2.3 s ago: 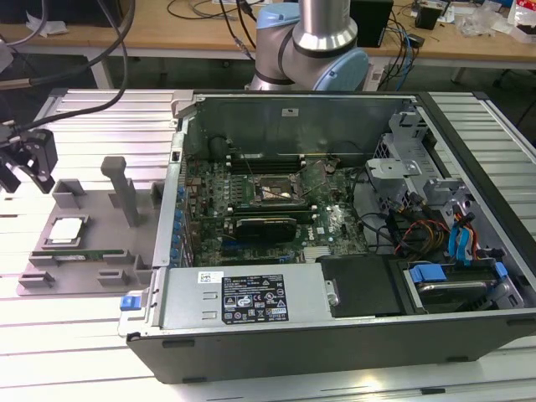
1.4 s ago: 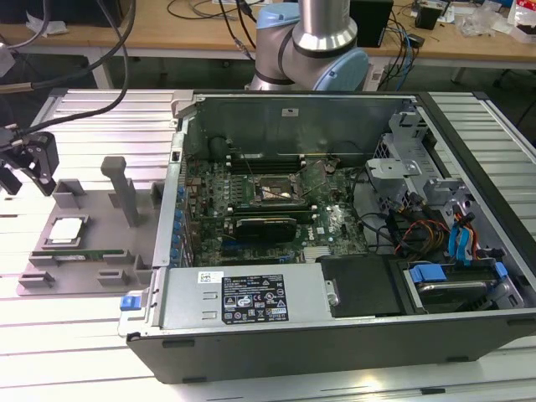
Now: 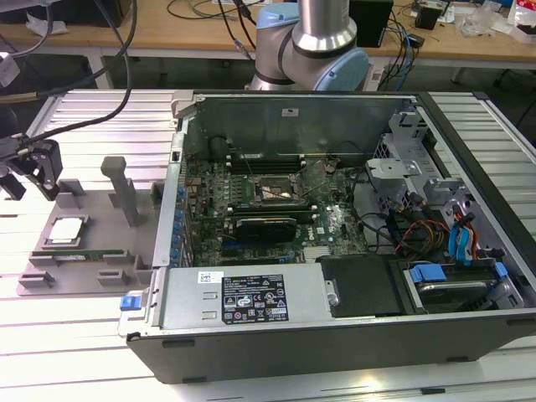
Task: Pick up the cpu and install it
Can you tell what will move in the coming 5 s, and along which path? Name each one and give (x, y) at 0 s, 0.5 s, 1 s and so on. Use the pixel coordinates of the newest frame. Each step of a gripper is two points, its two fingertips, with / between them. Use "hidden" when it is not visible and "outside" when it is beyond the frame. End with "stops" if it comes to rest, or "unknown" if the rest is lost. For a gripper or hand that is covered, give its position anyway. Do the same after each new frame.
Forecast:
gripper: (56, 197)/(25, 197) (57, 199)/(26, 198) (57, 200)/(27, 199) (58, 201)/(28, 201) (59, 203)/(29, 202) (60, 204)/(30, 204) (63, 207)/(33, 207) (65, 213)/(34, 213) (67, 213)/(37, 215) stops

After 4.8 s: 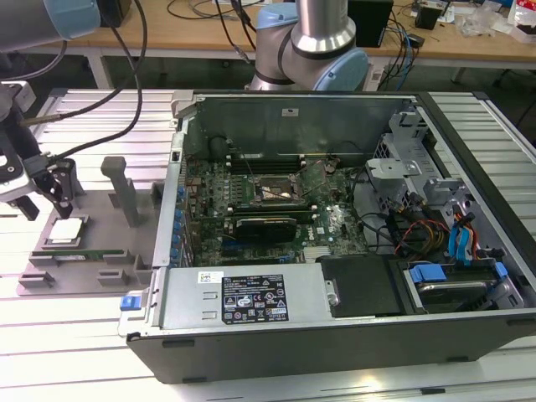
gripper: (69, 216)/(39, 218) (70, 217)/(40, 219) (71, 218)/(41, 219) (71, 219)/(42, 221) (72, 221)/(43, 222) (73, 222)/(44, 223) (74, 223)/(45, 225) (75, 225)/(46, 227) (76, 226)/(47, 228) (77, 228)/(48, 230) (81, 230)/(52, 232)

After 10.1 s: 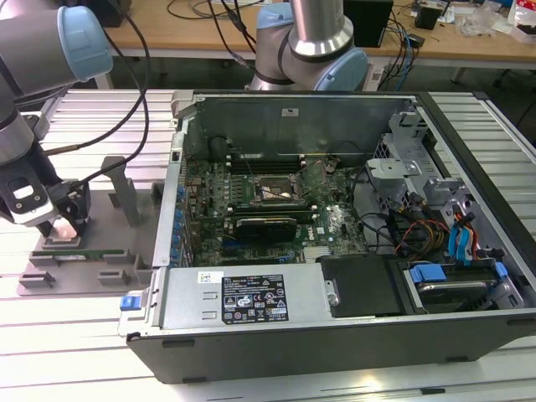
silver square CPU: (65, 228) (64, 226) (62, 225) (61, 223) (60, 221) (58, 220) (57, 218) (55, 216) (53, 213) (49, 209) (48, 207)
gripper: (82, 231)/(53, 233) (81, 229)/(52, 232) (80, 228)/(51, 230) (79, 226)/(50, 229) (78, 224)/(49, 227) (77, 222)/(47, 225) (75, 220)/(45, 222) (74, 217)/(44, 220) (72, 215)/(42, 217) (71, 213)/(40, 215) (68, 209)/(37, 211)

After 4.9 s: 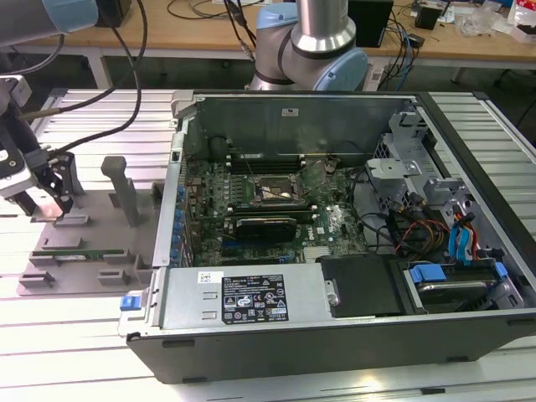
silver square CPU: (49, 208) (46, 205) (43, 202) (41, 199) (39, 196) (37, 193) (34, 189) (31, 185) (29, 181) (26, 178) (24, 175)
gripper: (69, 209)/(38, 212) (67, 206)/(35, 209) (65, 204)/(34, 206) (63, 201)/(31, 203) (62, 198)/(30, 201) (60, 195)/(27, 198) (57, 191)/(25, 194) (55, 187)/(21, 189) (52, 183)/(18, 185) (51, 180)/(16, 183) (49, 177)/(14, 179)

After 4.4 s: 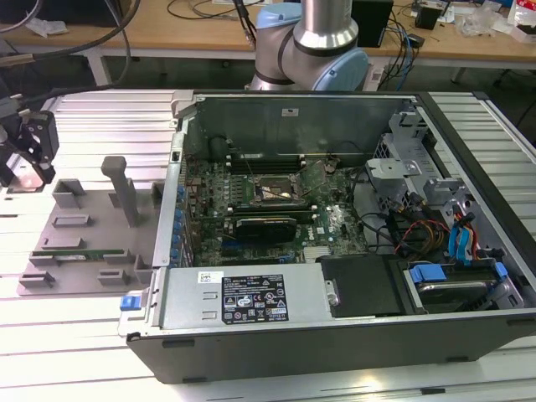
silver square CPU: (27, 178) (25, 175) (23, 172) (21, 169) (19, 166) (17, 163) (13, 157) (9, 152) (7, 148) (6, 143) (4, 138)
gripper: (51, 181)/(17, 183) (49, 177)/(14, 180) (47, 174)/(12, 177) (46, 172)/(10, 174) (44, 169)/(8, 171) (42, 165)/(5, 168) (38, 160)/(1, 162) (35, 155)/outside (33, 152)/outside (30, 147)/outside (28, 143)/outside

